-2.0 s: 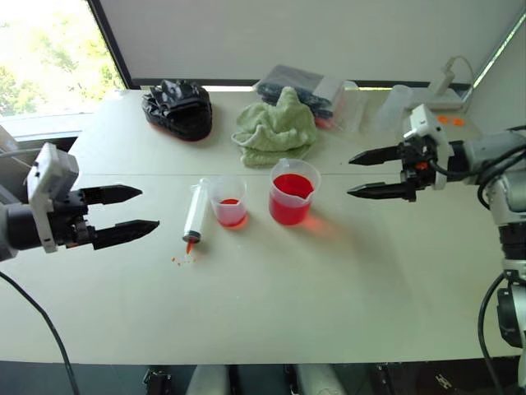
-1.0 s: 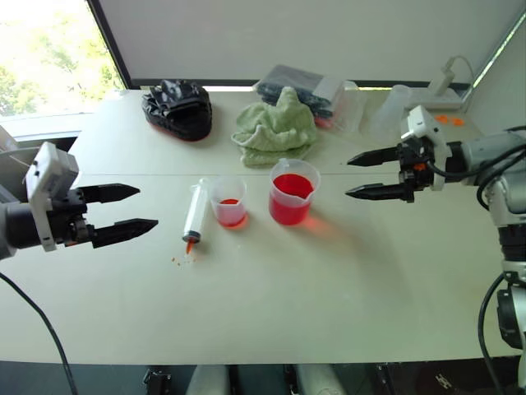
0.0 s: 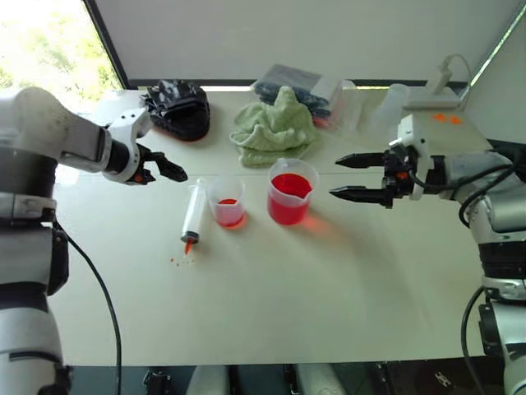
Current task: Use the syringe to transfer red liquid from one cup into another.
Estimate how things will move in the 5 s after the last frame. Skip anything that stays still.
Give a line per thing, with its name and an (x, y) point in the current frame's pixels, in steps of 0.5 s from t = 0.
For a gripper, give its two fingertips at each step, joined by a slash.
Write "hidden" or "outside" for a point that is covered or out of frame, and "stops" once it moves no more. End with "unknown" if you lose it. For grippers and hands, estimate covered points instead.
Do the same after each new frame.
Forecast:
clear plastic syringe: (196, 214) (196, 214) (196, 214) (194, 213) (190, 211) (175, 147) (200, 89) (261, 100) (322, 111) (329, 119) (323, 130)
left gripper: (164, 156)/(187, 179) (182, 176)/(196, 200) (199, 189)/(208, 212) (198, 196)/(205, 215) (190, 198)/(200, 216) (173, 136)/(190, 150) (198, 85)/(216, 96) (257, 100)/(274, 113) (315, 115)/(332, 131) (322, 124)/(338, 139) (316, 134)/(332, 150)
right gripper: (334, 162)/(329, 192) (340, 166)/(334, 195) (345, 166)/(337, 195) (347, 165)/(338, 194) (348, 165)/(339, 193) (346, 159)/(337, 188) (351, 144)/(339, 172) (367, 124)/(349, 146) (383, 104)/(358, 121) (386, 89)/(360, 102) (386, 78)/(359, 87)

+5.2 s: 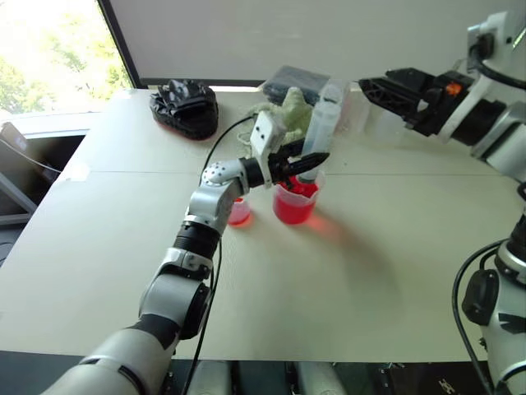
clear plastic syringe: (321, 134) (315, 144) (314, 144) (311, 143) (308, 141) (306, 137) (305, 133) (305, 128) (306, 128) (308, 125) (310, 123)
left gripper: (313, 138)/(330, 154) (309, 145)/(326, 160) (308, 144)/(325, 160) (305, 144)/(322, 159) (301, 143)/(318, 157) (299, 140)/(315, 155) (296, 138)/(312, 152) (296, 136)/(312, 150) (296, 136)/(312, 150) (297, 136)/(314, 150) (299, 134)/(316, 148)
right gripper: (385, 73)/(358, 81) (366, 83)/(335, 95) (354, 90)/(321, 104) (346, 92)/(318, 103) (331, 94)/(314, 102) (328, 88)/(313, 96) (326, 82)/(313, 90) (327, 76)/(314, 83) (328, 75)/(315, 81) (330, 72)/(316, 78) (334, 82)/(319, 90)

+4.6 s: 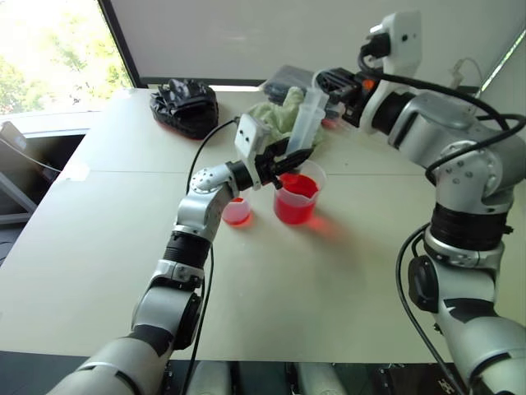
clear plastic syringe: (308, 124) (310, 123) (312, 121) (316, 117) (316, 116) (317, 113) (319, 108) (318, 109) (317, 110) (315, 113) (314, 114)
left gripper: (297, 136)/(314, 150) (299, 133)/(317, 147) (301, 131)/(320, 145) (306, 127)/(325, 141) (306, 127)/(324, 142) (306, 126)/(324, 141) (304, 123)/(322, 139) (305, 123)/(324, 137) (304, 124)/(322, 139) (301, 123)/(324, 144) (285, 105)/(309, 132)
right gripper: (330, 71)/(316, 77) (335, 85)/(320, 94) (340, 98)/(323, 110) (345, 120)/(328, 131) (330, 124)/(309, 135) (327, 111)/(300, 121) (321, 110)/(293, 121) (321, 107)/(294, 114) (320, 109)/(294, 114) (317, 111)/(293, 116) (316, 112)/(292, 119)

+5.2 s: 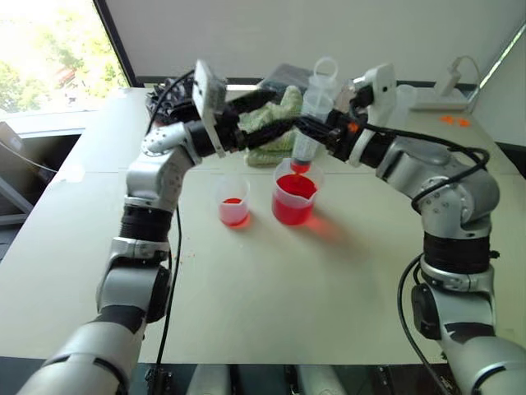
clear plastic syringe: (314, 114) (301, 113) (292, 104) (265, 92) (204, 117) (201, 141) (201, 146) (203, 152) stops
left gripper: (276, 93)/(298, 121) (210, 15)/(232, 23) (199, 0)/(221, 4) (188, 0)/(211, 4) (168, 0)/(191, 0) (167, 3)/(190, 5) (164, 20)/(191, 33) (162, 70)/(182, 88) (155, 109)/(172, 125) (173, 117)/(187, 130) (181, 116)/(195, 129)
right gripper: (316, 113)/(293, 120) (305, 105)/(278, 122) (296, 96)/(268, 114) (266, 87)/(239, 105) (205, 111)/(179, 129) (202, 134)/(180, 152) (203, 139)/(182, 157) (205, 146)/(184, 163) stops

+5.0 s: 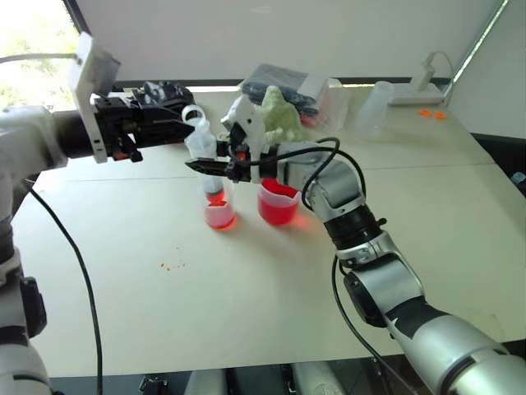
clear plastic syringe: (204, 153) (205, 152) (213, 150) (209, 154) (206, 158) (205, 159) (205, 150) (201, 147) (205, 132) (217, 100) (322, 85)
left gripper: (181, 116)/(195, 129) (186, 109)/(200, 122) (200, 105)/(213, 113) (196, 111)/(210, 120) (192, 118)/(205, 126) (189, 120)/(203, 128) (187, 109)/(219, 140) (159, 107)/(190, 132) (150, 169)/(173, 194) (159, 166)/(182, 192) (174, 170)/(196, 196)
right gripper: (205, 147)/(185, 163) (206, 146)/(187, 161) (214, 142)/(194, 157) (210, 145)/(190, 160) (206, 146)/(186, 162) (204, 146)/(184, 162) (205, 138)/(185, 155) (202, 134)/(180, 151) (205, 120)/(181, 136) (219, 86)/(195, 96) (323, 56)/(311, 61)

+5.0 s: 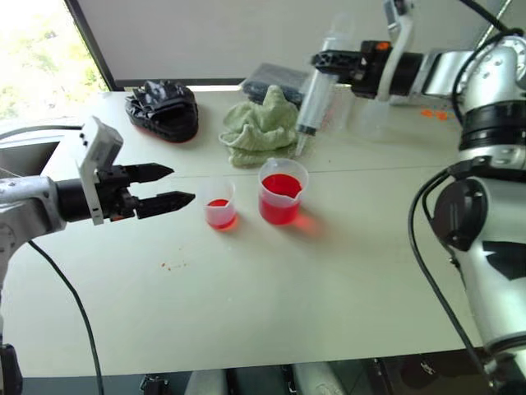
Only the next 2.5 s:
clear plastic syringe: (322, 85) (369, 169) (347, 200) (332, 207) (363, 208) (375, 209)
left gripper: (174, 170)/(196, 196) (192, 172)/(210, 203) (200, 174)/(216, 206) stops
right gripper: (323, 56)/(311, 61) (363, 151)/(353, 157) (340, 178)/(330, 185) (328, 183)/(316, 192) (361, 169)/(348, 186) (381, 156)/(369, 184)

